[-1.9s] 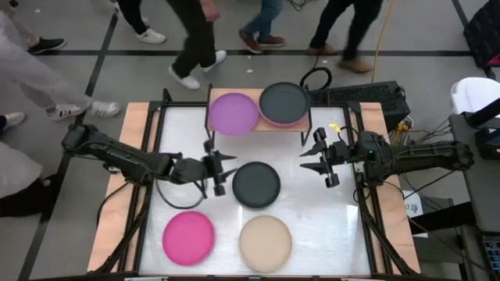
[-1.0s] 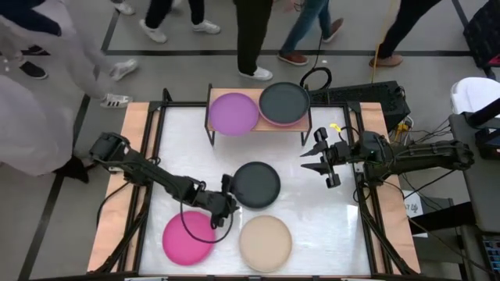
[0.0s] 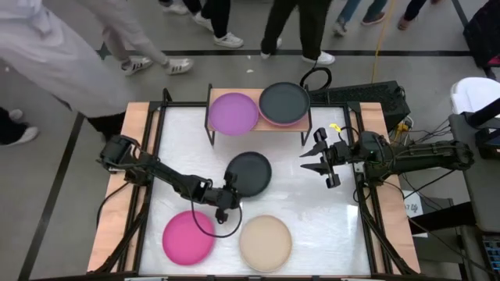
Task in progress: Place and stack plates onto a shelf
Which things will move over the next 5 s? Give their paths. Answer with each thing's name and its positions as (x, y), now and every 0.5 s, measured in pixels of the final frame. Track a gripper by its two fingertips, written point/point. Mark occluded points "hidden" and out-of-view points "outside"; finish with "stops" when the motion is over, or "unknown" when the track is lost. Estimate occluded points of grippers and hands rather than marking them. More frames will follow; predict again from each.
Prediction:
dark gray plate: (248, 174) (250, 161) (243, 133) (236, 114) (234, 108) stops
robot's left gripper: (242, 196)/(242, 196) (243, 193)/(243, 193) (235, 145)/(235, 145) (228, 128)/(228, 128) (229, 127)/(229, 128) (228, 117)/(228, 125) (219, 130)/(221, 139) (220, 157)/(221, 167) (218, 161)/(219, 169) stops
robot's right gripper: (301, 165)/(299, 157) (301, 164)/(299, 157) (301, 164)/(299, 157) (301, 165)/(299, 157) (301, 165)/(299, 157) (300, 165)/(298, 158) (299, 169)/(297, 162) (288, 196)/(285, 189) (280, 220)/(276, 214) (277, 229)/(274, 223) (275, 231)/(271, 223)

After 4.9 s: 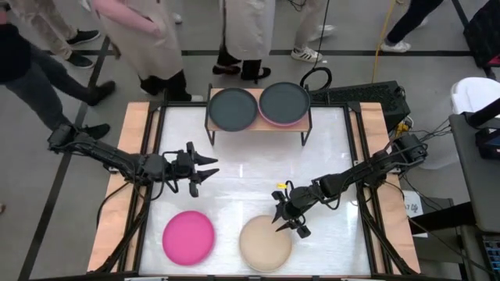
beige plate: (266, 244) (266, 244) (268, 241) (267, 241) (266, 228) (265, 212) (257, 152) (240, 117) (232, 108) stops
robot's right gripper: (275, 231)/(271, 224) (275, 232)/(269, 221) (269, 228)/(265, 215) (272, 216)/(271, 204) (275, 218)/(274, 213) (269, 205)/(269, 205) (268, 123)/(268, 123) (248, 86)/(248, 86) (244, 86)/(244, 86) (247, 84)/(247, 82) (251, 94)/(252, 88)

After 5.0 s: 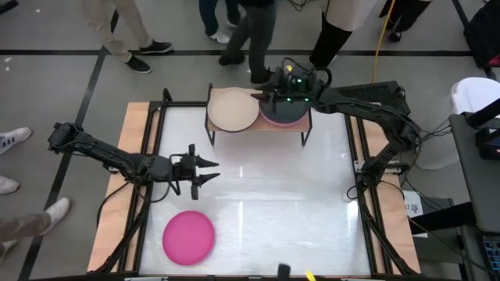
pink plate: (188, 238) (188, 238) (188, 238) (188, 238) (188, 238) (190, 236) (205, 224) (237, 164) (238, 108) (233, 105) (232, 110)
robot's left gripper: (219, 165)/(220, 174) (224, 192)/(222, 201) (209, 214)/(207, 222) (201, 215)/(199, 223) (201, 208)/(199, 216) (200, 210)/(199, 216) (207, 206)/(207, 206) (229, 145)/(229, 145) (218, 91)/(218, 91) (212, 94)/(212, 94) (211, 96)/(213, 98)
robot's right gripper: (251, 94)/(252, 88) (282, 130)/(282, 123) (299, 150)/(299, 143) (300, 156)/(299, 149) (300, 161)/(299, 154) (300, 161)/(299, 154) (299, 156)/(299, 150) (299, 156)/(299, 149) (299, 154)/(298, 147) (298, 149)/(299, 142) (298, 149)/(298, 142)

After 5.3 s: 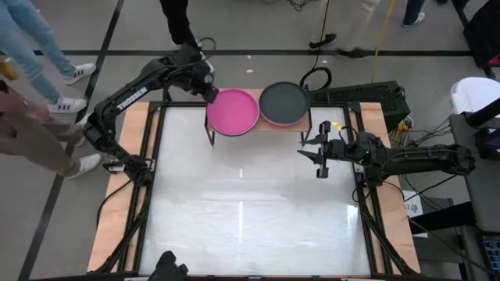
robot's left gripper: (210, 92)/(215, 95) (209, 80)/(213, 86) (210, 111)/(213, 118) (202, 130)/(204, 137) (198, 138)/(200, 144) (191, 139)/(193, 145) (192, 142)/(194, 148) (194, 144)/(196, 150) (197, 149)/(199, 155) stops
robot's right gripper: (298, 149)/(298, 143) (303, 144)/(305, 138) (312, 138)/(314, 132) (317, 139)/(318, 135) (314, 145)/(314, 143) (318, 145)/(319, 145) (317, 147)/(317, 147) (317, 148)/(317, 148) stops

